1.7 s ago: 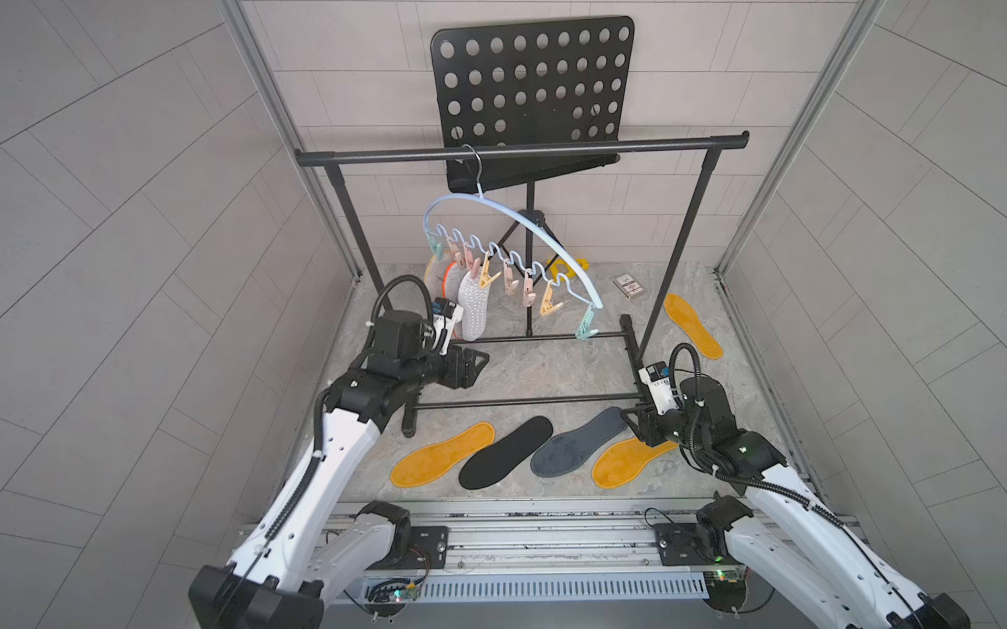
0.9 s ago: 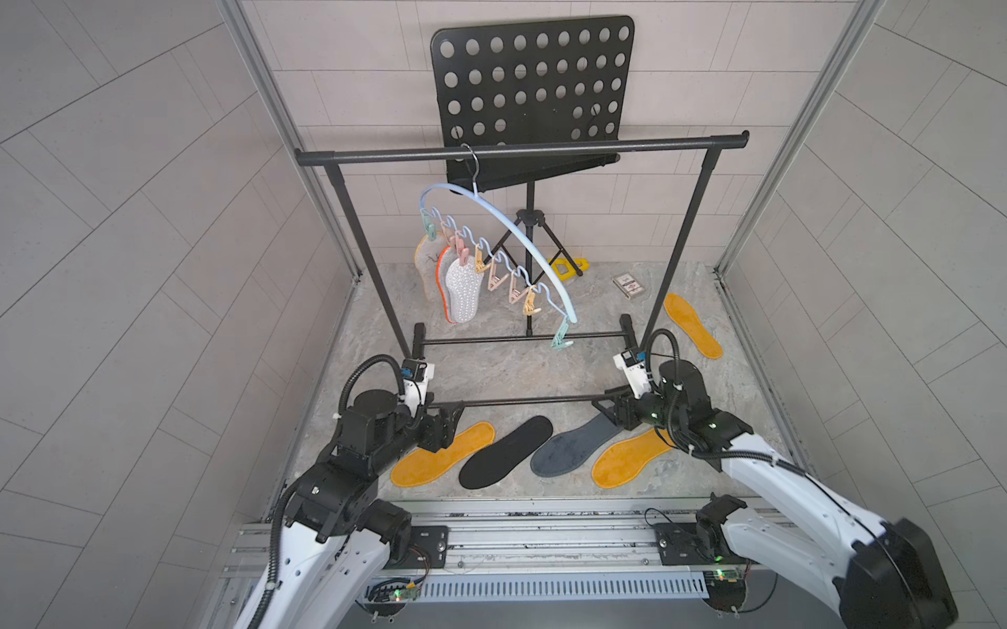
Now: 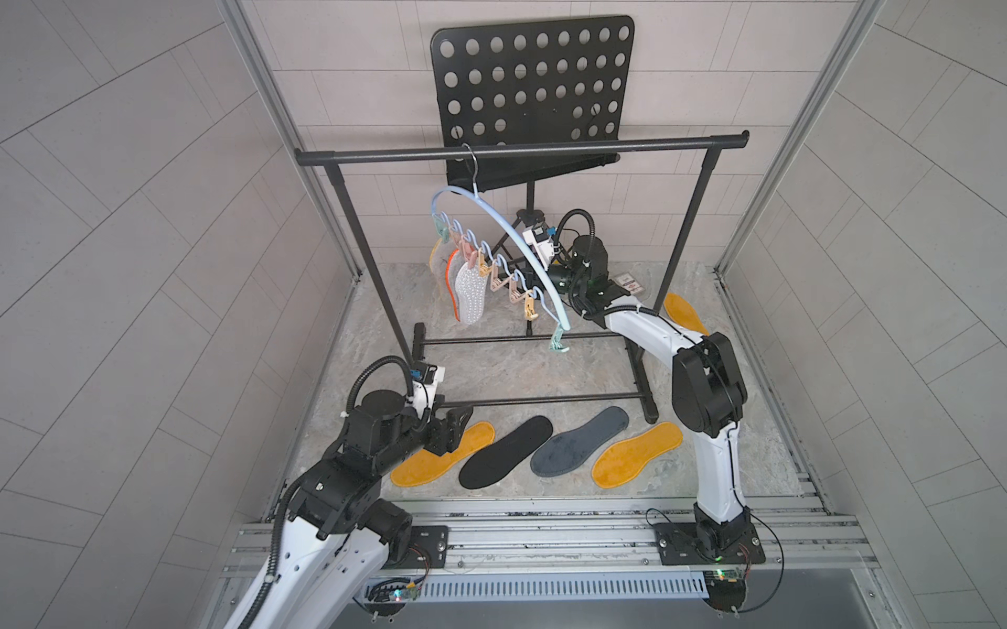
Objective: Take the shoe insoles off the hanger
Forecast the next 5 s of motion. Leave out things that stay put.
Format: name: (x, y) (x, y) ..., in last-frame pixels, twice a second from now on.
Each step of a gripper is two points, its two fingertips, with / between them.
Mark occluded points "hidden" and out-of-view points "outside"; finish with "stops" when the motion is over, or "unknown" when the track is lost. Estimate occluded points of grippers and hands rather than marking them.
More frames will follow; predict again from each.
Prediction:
white textured insole: (470, 292) (469, 300) (461, 307) (461, 306) (471, 308) (484, 314) (489, 317) (491, 319) (492, 321) (523, 329) (598, 350)
grey and red-orange insole: (458, 285) (466, 288) (463, 289) (463, 288) (466, 292) (476, 295) (488, 296) (499, 297) (503, 297) (498, 297) (487, 295)
light blue clip hanger: (500, 256) (504, 257) (502, 259) (502, 257) (510, 258) (508, 267) (481, 270) (456, 266) (451, 266) (463, 267) (482, 264)
left gripper: (472, 407)/(464, 426) (474, 408)/(465, 427) (475, 409)/(466, 428) (476, 409)/(467, 428) (485, 381)/(476, 398) (491, 321)/(483, 335) (494, 283)/(489, 296) (497, 270)/(494, 281) (496, 267)/(493, 276) stops
right gripper: (508, 267)/(514, 285) (483, 282)/(494, 285) (466, 294)/(478, 288) (464, 291)/(470, 291) (473, 291)/(477, 294) (487, 294)/(490, 298) (492, 298)/(493, 301) (491, 301)/(493, 304) (491, 302)/(493, 305) (520, 308)/(522, 311) (592, 323)/(595, 326)

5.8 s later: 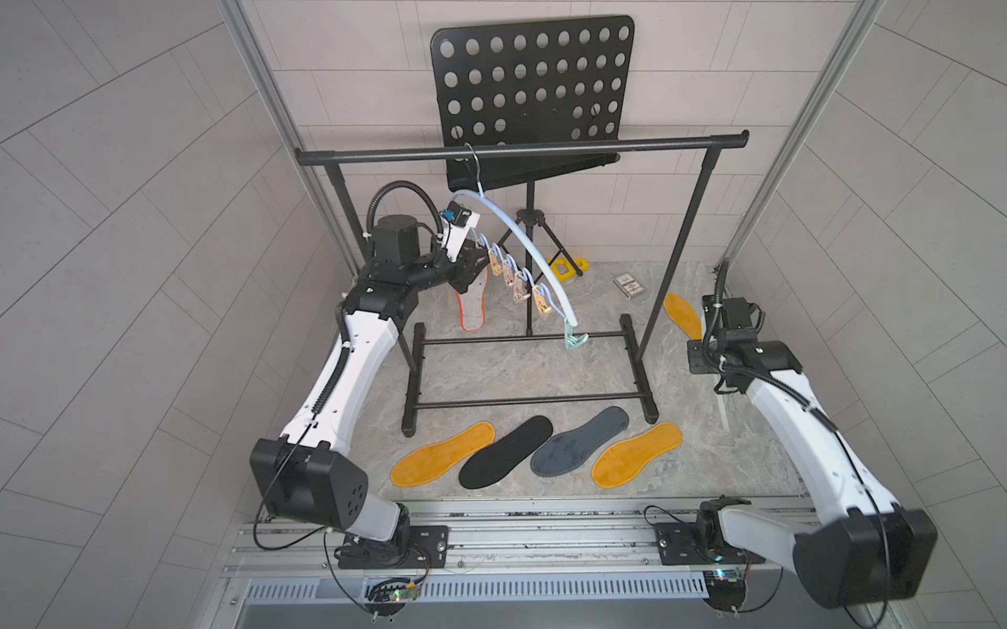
white textured insole: (717, 384) (701, 370) (685, 356) (675, 348) stops
grey and red-orange insole: (470, 292) (473, 290) (477, 288) (476, 286) (471, 287) (473, 286) (476, 283) (471, 281) (467, 281) (463, 283) (450, 291)
pale insole with yellow edge: hidden hidden hidden hidden hidden hidden hidden (452, 266) (447, 268) (440, 273) (429, 279)
left gripper: (489, 253)/(485, 264) (489, 252)/(484, 264) (488, 251)/(483, 263) (487, 250)/(483, 263) (487, 250)/(482, 263) (486, 252)/(481, 265) (490, 276)/(483, 289) (487, 323)/(478, 337) (479, 362)/(471, 377) (473, 391)/(467, 409) (473, 398)/(466, 416)
right gripper: (707, 348)/(711, 349) (682, 333)/(689, 336) (657, 318)/(666, 324) (638, 323)/(649, 332) (628, 358)/(638, 370) (620, 391)/(630, 406) (619, 406)/(629, 420) (621, 408)/(630, 422) (613, 408)/(623, 421) (598, 407)/(610, 419) (542, 341)/(553, 338)

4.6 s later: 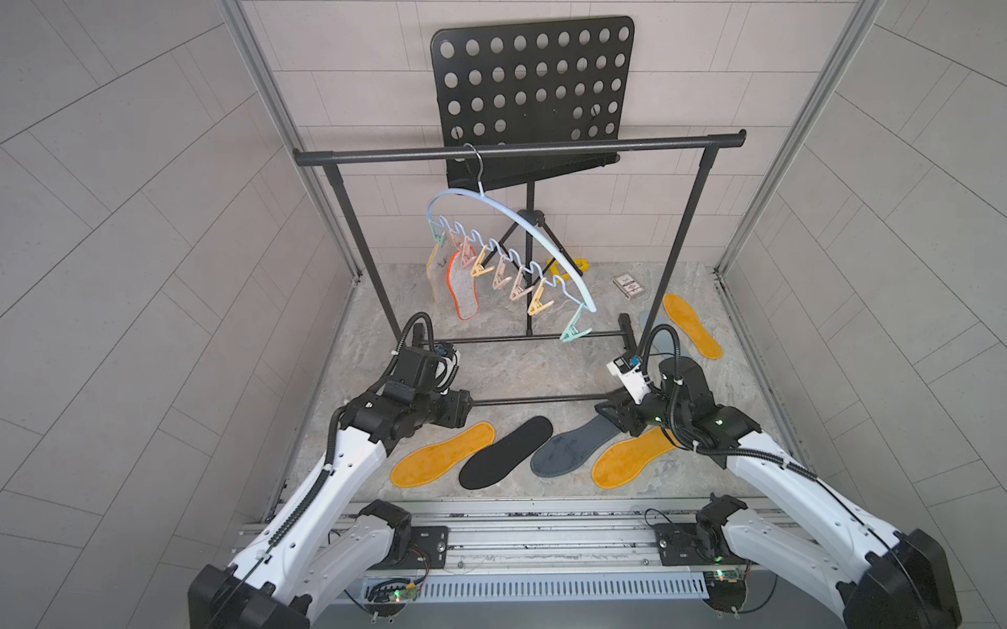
grey and red-orange insole: (463, 283) (447, 292) (453, 291) (457, 289) (458, 292) (470, 295) (483, 298) (486, 300) (487, 302) stops
pale insole with yellow edge: (439, 274) (426, 280) (430, 280) (435, 276) (439, 277) hidden hidden hidden hidden (496, 277) (495, 276)
light blue clip hanger: (508, 255) (504, 250) (507, 250) (503, 252) (504, 255) (499, 264) (473, 269) (462, 270) stops
left gripper: (472, 396)/(466, 415) (474, 398)/(466, 417) (479, 403)/(471, 421) (482, 407)/(475, 424) (484, 404)/(476, 421) (492, 347)/(484, 364) (478, 301)/(473, 316) (471, 281)/(468, 296) (484, 260)/(480, 276) (492, 247)/(489, 260) (491, 242)/(488, 253)
right gripper: (595, 407)/(607, 418) (529, 324)/(540, 318) (479, 291)/(492, 283) (458, 283)/(471, 275) (457, 281)/(465, 279) (475, 281)/(478, 284) (484, 283)/(486, 287) (484, 286)/(485, 289) (485, 288)/(487, 292) stops

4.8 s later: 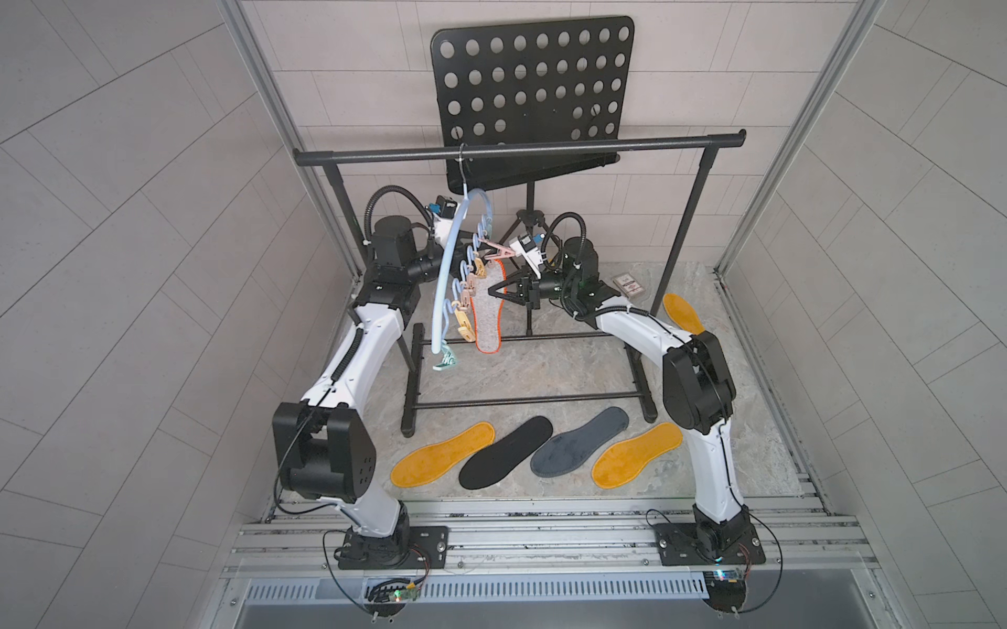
grey and red-orange insole: (489, 305) (491, 311) (549, 366) (653, 394) (705, 399) (738, 410) hidden (736, 410) stops
light blue clip hanger: (461, 267) (466, 269) (458, 267) (466, 269) (467, 269) (466, 270) (474, 270) (474, 270) (472, 270) (477, 270) (481, 269)
left gripper: (489, 244)/(488, 253) (493, 241)/(489, 252) (491, 241)/(488, 252) (491, 241)/(488, 252) (491, 241)/(488, 252) (491, 239)/(488, 250) (491, 239)/(488, 250) (493, 237)/(489, 248) (493, 237)/(489, 248) (487, 248)/(484, 261) (482, 258)/(479, 273)
right gripper: (488, 289)/(489, 292) (491, 299)/(493, 302) (543, 351)/(544, 354) (648, 372)/(650, 376) (698, 369)/(702, 372) (727, 379)/(732, 381) (728, 381)/(735, 382) (717, 377)/(738, 377) (703, 346)/(722, 360) (684, 366)/(699, 382) (665, 386)/(676, 404)

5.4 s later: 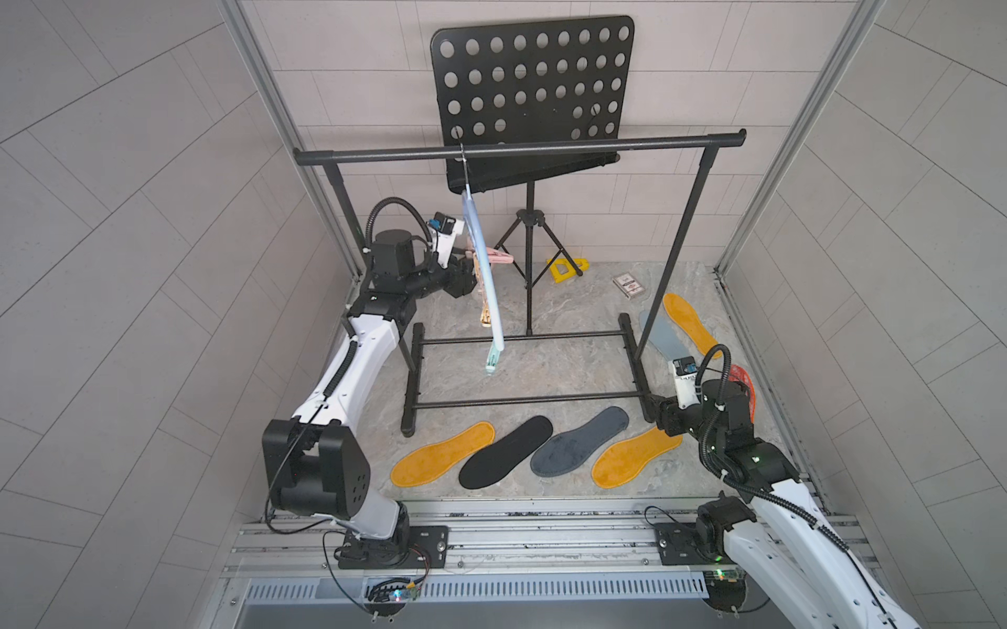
pale insole with yellow edge: hidden (431, 255) (424, 280) (417, 275) (428, 267) (450, 261) (452, 257) (446, 260) (438, 264) (431, 269) (422, 272)
light blue clip hanger: (485, 269) (487, 252) (494, 250) (492, 248) (491, 251) (487, 258) (482, 259) (485, 257) (490, 253) stops
left gripper: (478, 266)/(475, 283) (488, 339)/(478, 356) (472, 385)/(464, 404) (465, 393)/(460, 412) (467, 394)/(461, 413) (470, 397)/(464, 416) (468, 399)/(462, 418) (471, 403)/(465, 421) (476, 406)/(469, 424) (481, 410)/(474, 428) (483, 412)/(475, 429)
right gripper: (650, 403)/(658, 421) (647, 403)/(655, 421) (638, 403)/(647, 420) (633, 404)/(643, 421) (617, 410)/(628, 425) (568, 367)/(582, 378) (513, 300)/(523, 314) (484, 281)/(495, 290) (461, 275)/(475, 277) (439, 269)/(455, 264) (429, 279)/(443, 268)

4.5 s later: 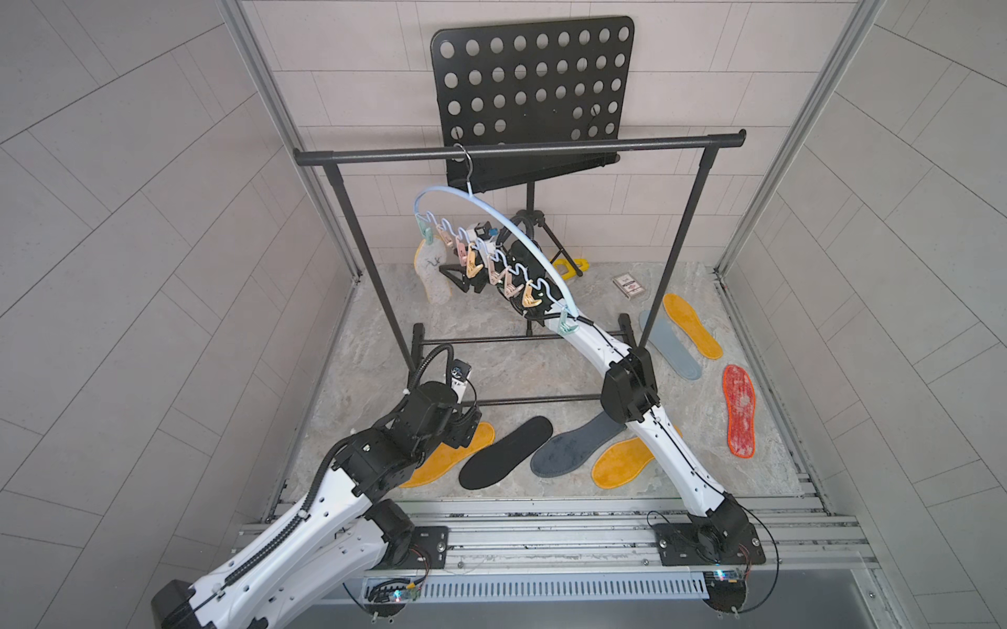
pale insole with yellow edge: (431, 269) (422, 272) (416, 275) (417, 274) hidden hidden (455, 248) (456, 248) (467, 253) (477, 255) (468, 253)
light blue clip hanger: (494, 250) (494, 249) (494, 248) (493, 249) (493, 250) (493, 252) (487, 257) (482, 259) (476, 261) stops
left gripper: (481, 410)/(474, 428) (483, 412)/(475, 429) (485, 404)/(478, 422) (486, 356)/(483, 375) (469, 302)/(468, 319) (466, 273)/(465, 292) (469, 269)/(466, 287) (467, 267)/(463, 285) (476, 267)/(470, 286) (486, 263)/(477, 283) (477, 275)/(470, 294)
right gripper: (439, 269)/(455, 264) (429, 279)/(443, 268) (439, 288)/(451, 278) (517, 298)/(527, 310) (534, 314)/(546, 326) (545, 324)/(557, 336) (548, 329)/(561, 328) (551, 335)/(565, 322) stops

